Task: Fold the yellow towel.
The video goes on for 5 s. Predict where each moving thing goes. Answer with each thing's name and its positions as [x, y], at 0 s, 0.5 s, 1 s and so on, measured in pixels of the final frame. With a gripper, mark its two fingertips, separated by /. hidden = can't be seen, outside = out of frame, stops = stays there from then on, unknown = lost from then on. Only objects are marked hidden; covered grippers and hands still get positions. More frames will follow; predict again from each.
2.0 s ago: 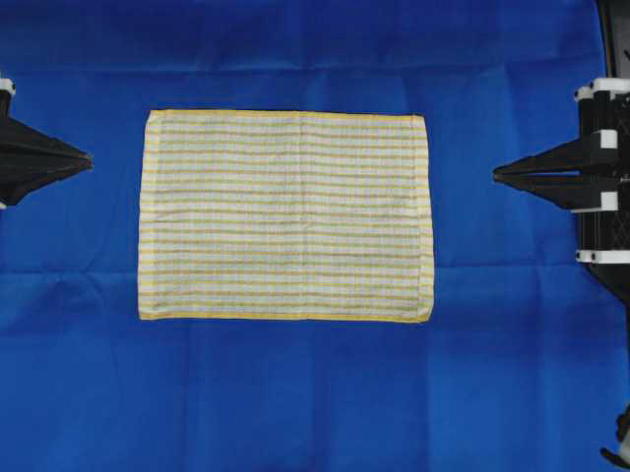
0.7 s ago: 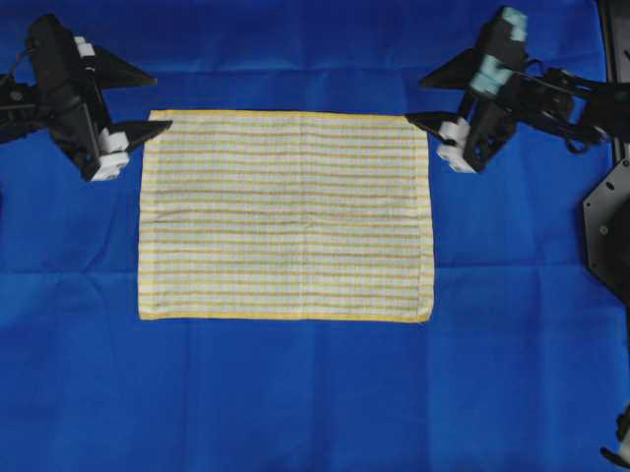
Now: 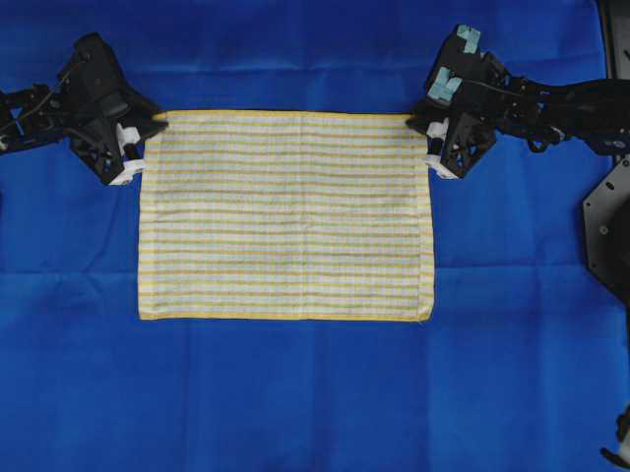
yellow striped towel: [285, 215] [285, 214] [285, 208] [285, 227] [285, 249] [285, 261] stops
robot's left gripper: [157, 113]/[164, 127] [159, 117]/[161, 123] [152, 104]/[154, 110] [150, 140]/[153, 146] [144, 209]/[144, 216] [136, 258]/[135, 265] [142, 260]/[141, 270] [149, 228]/[145, 274] [158, 196]/[162, 239] [160, 201]/[166, 241] [158, 212]/[160, 220]
robot's right gripper: [408, 124]/[417, 108] [410, 117]/[415, 110] [417, 107]/[422, 100] [417, 136]/[421, 128] [424, 218]/[426, 209] [429, 252]/[429, 243] [423, 263]/[424, 253] [419, 289]/[419, 232] [411, 235]/[423, 185] [397, 238]/[411, 191] [405, 219]/[408, 212]

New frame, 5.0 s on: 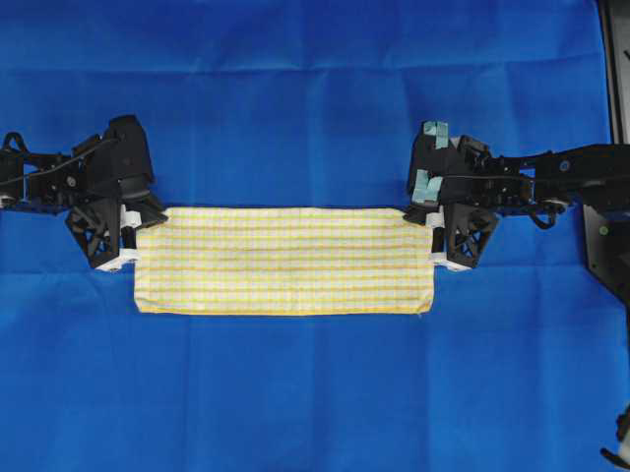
yellow striped towel: [285, 261] [286, 258] [293, 236] [300, 214] [309, 184] [330, 172] [365, 173] [384, 173] [398, 171] [358, 182] [331, 183]
robot's left gripper: [158, 211]/[160, 220] [162, 209]/[163, 214] [170, 193]/[171, 198] [178, 204]/[179, 209] [214, 271]/[213, 277] [299, 303]/[299, 309] [390, 316]/[389, 322] [406, 318]/[406, 324] [425, 321]/[425, 327] [352, 303]/[352, 309] [311, 300]/[311, 306]
robot's right gripper: [405, 219]/[408, 211] [410, 216]/[411, 210] [425, 200]/[427, 193] [413, 164]/[416, 158] [383, 75]/[387, 69] [368, 27]/[372, 22] [372, 19]/[376, 14] [392, 17]/[396, 11] [419, 21]/[423, 16] [338, 30]/[342, 25] [290, 41]/[294, 36]

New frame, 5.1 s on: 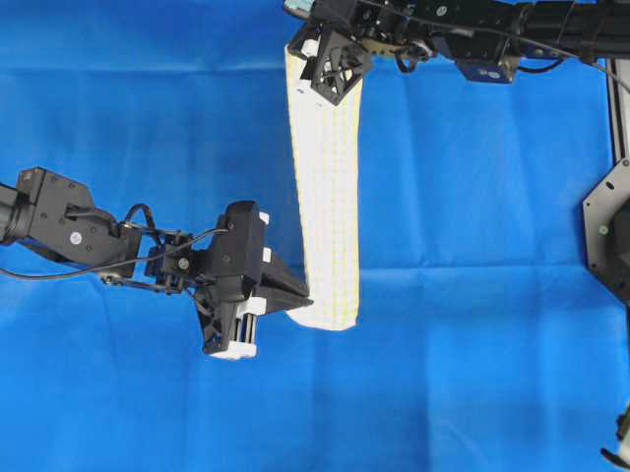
yellow striped towel: [327, 183] [321, 181] [306, 190] [306, 190] [306, 190] [306, 190] [306, 189] [306, 186] [306, 180] [307, 176] [307, 200]
robot's left gripper: [311, 300]/[310, 306] [309, 286]/[304, 335] [296, 223]/[295, 275] [267, 136]/[277, 194] [259, 88]/[274, 146] [252, 31]/[278, 77] [259, 39]/[280, 72] [267, 46]/[270, 52] [264, 39]/[267, 45] [261, 39]/[264, 45] [266, 92]/[269, 99]
robot's right gripper: [290, 45]/[293, 39] [276, 67]/[298, 29] [297, 80]/[319, 32] [361, 101]/[382, 51] [349, 86]/[373, 39] [346, 56]/[377, 20] [339, 63]/[371, 35] [350, 59]/[356, 54] [349, 47]/[355, 41] [351, 40]/[357, 34] [351, 92]/[356, 86]

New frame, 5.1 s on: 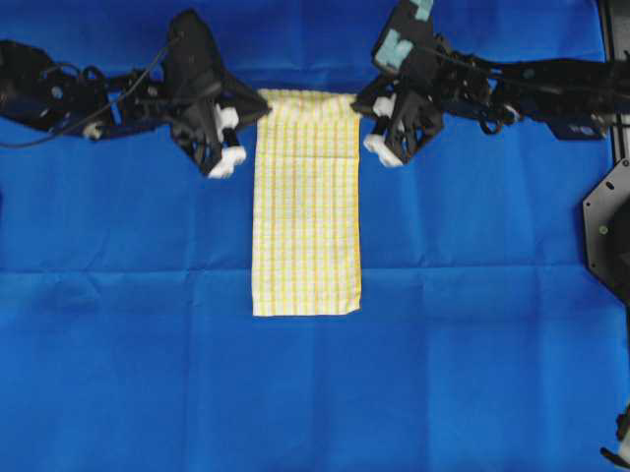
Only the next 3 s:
yellow striped towel: [307, 205] [306, 225] [306, 233] [306, 241] [306, 246] stops
robot's left gripper: [268, 107]/[271, 114] [264, 205]/[265, 212] [258, 271]/[258, 279] [261, 291]/[260, 299] [260, 284]/[259, 303] [247, 251]/[244, 294] [187, 224]/[179, 272]
robot's right gripper: [351, 107]/[356, 100] [352, 182]/[355, 174] [348, 242]/[350, 233] [345, 271]/[346, 262] [343, 275]/[344, 263] [353, 296]/[356, 238] [441, 279]/[434, 214]

